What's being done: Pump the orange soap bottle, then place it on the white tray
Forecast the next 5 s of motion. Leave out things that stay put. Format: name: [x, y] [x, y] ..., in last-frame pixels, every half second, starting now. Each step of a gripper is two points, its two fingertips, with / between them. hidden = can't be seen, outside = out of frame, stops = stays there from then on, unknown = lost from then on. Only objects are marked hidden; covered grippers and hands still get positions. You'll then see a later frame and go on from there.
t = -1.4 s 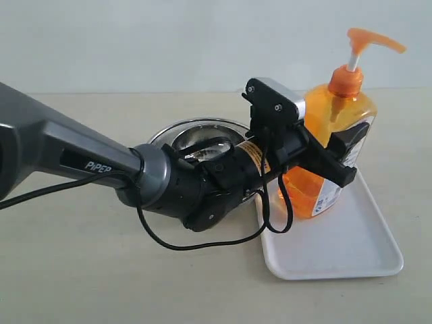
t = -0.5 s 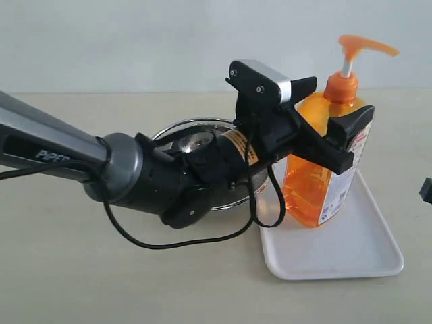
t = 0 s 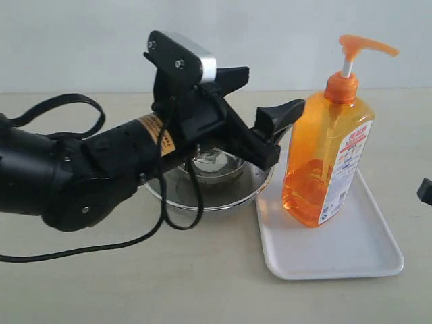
robot's left gripper: [251, 77]/[301, 107] [210, 96]/[236, 113] [171, 110]/[174, 111] [123, 112]/[126, 114] [115, 108]/[118, 110] outside outside outside outside stops
robot's right gripper: outside outside outside outside outside outside outside outside outside outside [369, 99]/[397, 95]

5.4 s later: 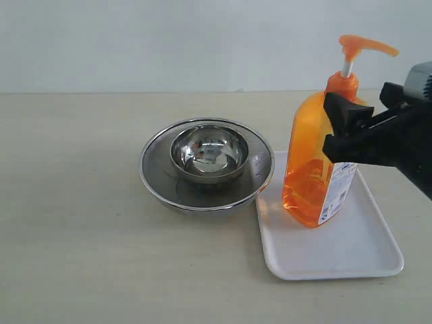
orange soap pump bottle: [328, 149] [325, 149] [321, 145] [327, 132] [336, 126] [327, 138] [324, 142] [324, 147] stops
robot's right gripper: [328, 99]/[382, 89] [304, 92]/[349, 86] [313, 86]/[341, 81] [324, 49]/[352, 42] [349, 31]/[368, 21] [314, 76]/[325, 64] [312, 91]/[321, 76] [314, 90]/[323, 76] [311, 91]/[336, 67] [309, 80]/[332, 61] [335, 88]/[363, 73]

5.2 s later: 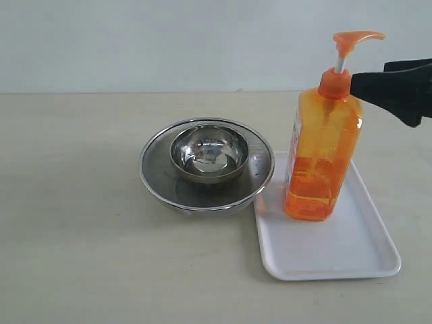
robot's right gripper: [352, 80]/[381, 69] [369, 108]/[372, 107] [379, 153]/[379, 153] [371, 166]/[371, 165] [378, 177]/[378, 177] outside outside outside outside outside outside

